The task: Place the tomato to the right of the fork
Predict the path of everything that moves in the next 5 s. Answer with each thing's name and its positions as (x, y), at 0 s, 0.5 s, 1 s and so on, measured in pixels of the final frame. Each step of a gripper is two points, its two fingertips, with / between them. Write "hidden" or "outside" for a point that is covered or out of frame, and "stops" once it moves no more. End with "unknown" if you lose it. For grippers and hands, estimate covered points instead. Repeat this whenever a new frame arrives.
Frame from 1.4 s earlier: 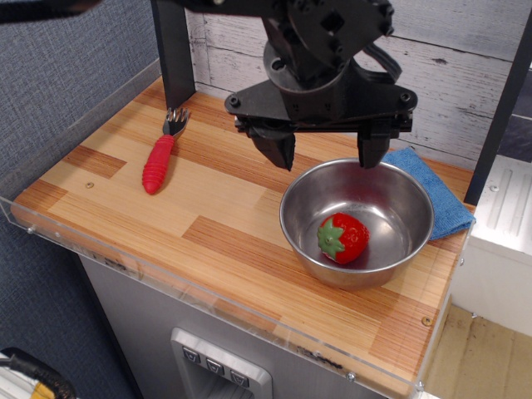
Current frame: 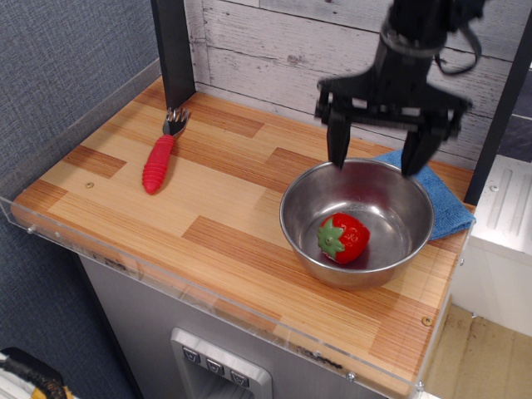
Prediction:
red toy strawberry: (343, 238) (343, 238) (343, 238) (339, 239) (341, 243) (343, 244) (353, 210) (393, 151) (346, 91) (296, 74) (279, 97)
black robot gripper: (338, 166)/(407, 175) (299, 209)/(372, 220) (295, 220)/(362, 233) (305, 225)/(369, 239) (310, 238)/(371, 254) (311, 244)/(372, 260) (321, 211)/(385, 222) (357, 152)/(429, 162) (311, 98)/(379, 101) (264, 81)/(328, 82) (250, 103)/(309, 105)

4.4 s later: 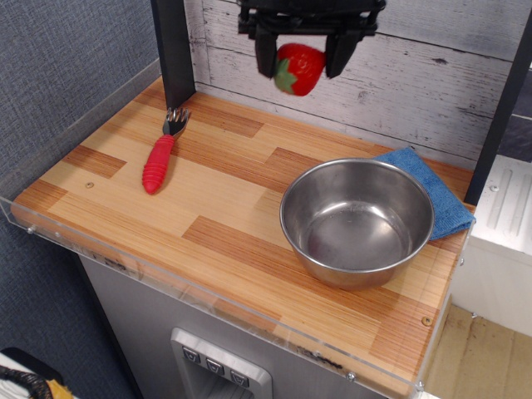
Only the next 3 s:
red toy strawberry: (299, 69) (283, 92) (266, 115) (249, 138) (246, 143) stops
black robot gripper: (267, 76)/(332, 77) (253, 99)/(313, 100) (238, 121)/(294, 123) (224, 143)/(276, 146) (220, 148)/(273, 151) (211, 115)/(269, 113) (199, 54)/(266, 46)

